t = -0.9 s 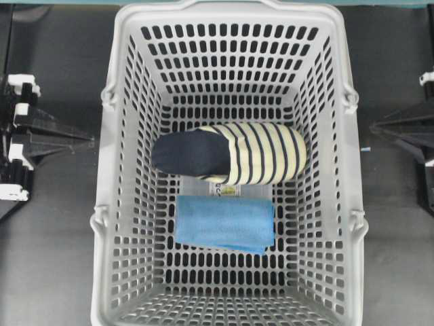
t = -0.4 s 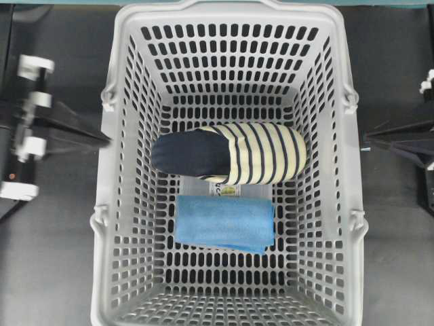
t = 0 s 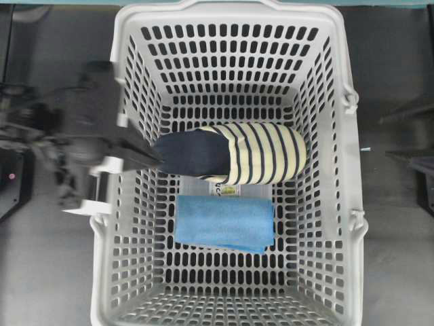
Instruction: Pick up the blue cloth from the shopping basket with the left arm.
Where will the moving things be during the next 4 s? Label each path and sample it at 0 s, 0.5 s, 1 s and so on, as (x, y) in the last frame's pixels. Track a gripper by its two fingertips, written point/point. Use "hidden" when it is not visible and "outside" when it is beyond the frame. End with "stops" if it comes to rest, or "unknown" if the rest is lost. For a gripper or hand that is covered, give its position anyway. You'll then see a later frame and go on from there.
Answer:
blue cloth: (224, 223) (224, 223) (224, 223) (225, 222) (226, 223) (237, 187) (236, 187) (233, 186) (230, 185)
robot's left gripper: (178, 158)/(177, 164) (234, 166)/(231, 220) (245, 202)/(242, 253) (239, 209)/(236, 249) (244, 224)/(243, 234) (241, 177)/(240, 189) (240, 176)/(239, 188) (238, 175)/(238, 187) (208, 183)/(206, 195)
robot's right gripper: (411, 157)/(406, 105) (414, 160)/(408, 99) (415, 159)/(409, 99) (416, 160)/(410, 100) (426, 158)/(419, 98) (426, 159)/(419, 98) (424, 159)/(418, 99) (425, 159)/(418, 99) (428, 153)/(422, 92)

